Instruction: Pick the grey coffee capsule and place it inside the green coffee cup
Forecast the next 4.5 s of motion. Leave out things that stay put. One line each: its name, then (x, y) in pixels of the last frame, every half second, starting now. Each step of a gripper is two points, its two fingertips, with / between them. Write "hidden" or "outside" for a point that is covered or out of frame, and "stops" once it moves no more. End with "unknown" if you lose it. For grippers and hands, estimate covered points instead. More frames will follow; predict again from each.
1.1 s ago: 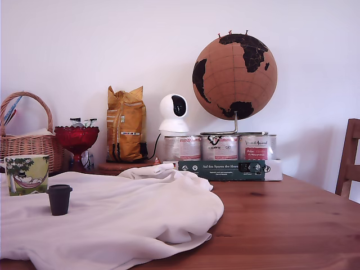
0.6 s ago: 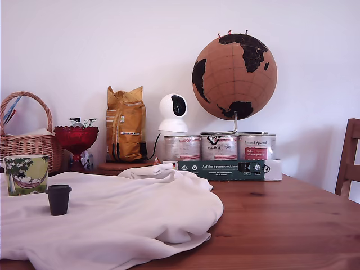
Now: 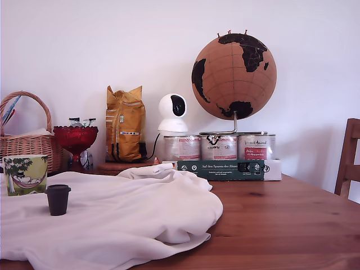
grey coffee capsule: (58, 200) (58, 200) (58, 200) (58, 200) (73, 156) (43, 110) (26, 114) hidden hidden hidden
gripper: outside (20, 155)/(25, 153) (40, 179)/(64, 175) (55, 200)/(82, 199) (73, 178)/(87, 177) (46, 108)/(60, 109) (24, 109)/(38, 109) (26, 139)/(40, 139) (27, 131)/(41, 131) (30, 94)/(30, 94)

